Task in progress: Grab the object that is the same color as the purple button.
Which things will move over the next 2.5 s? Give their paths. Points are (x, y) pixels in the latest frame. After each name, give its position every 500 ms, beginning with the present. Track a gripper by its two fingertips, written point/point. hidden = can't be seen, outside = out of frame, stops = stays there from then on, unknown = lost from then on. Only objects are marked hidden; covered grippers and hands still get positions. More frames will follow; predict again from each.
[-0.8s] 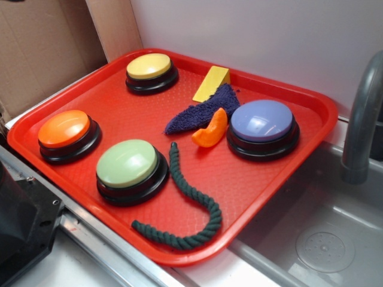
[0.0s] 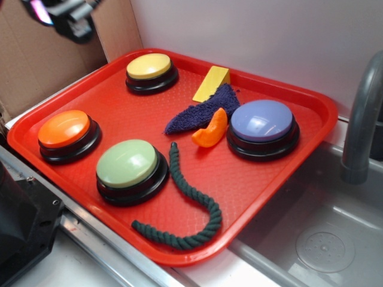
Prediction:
dark purple cloth: (205, 112) (205, 112) (206, 112) (207, 110) (207, 108) (202, 97)
robot's right gripper: (60, 27)/(87, 39) (139, 66)/(165, 83) (171, 102)/(193, 124) (182, 116)/(199, 138) (181, 118)/(192, 130) (172, 88)/(182, 93)

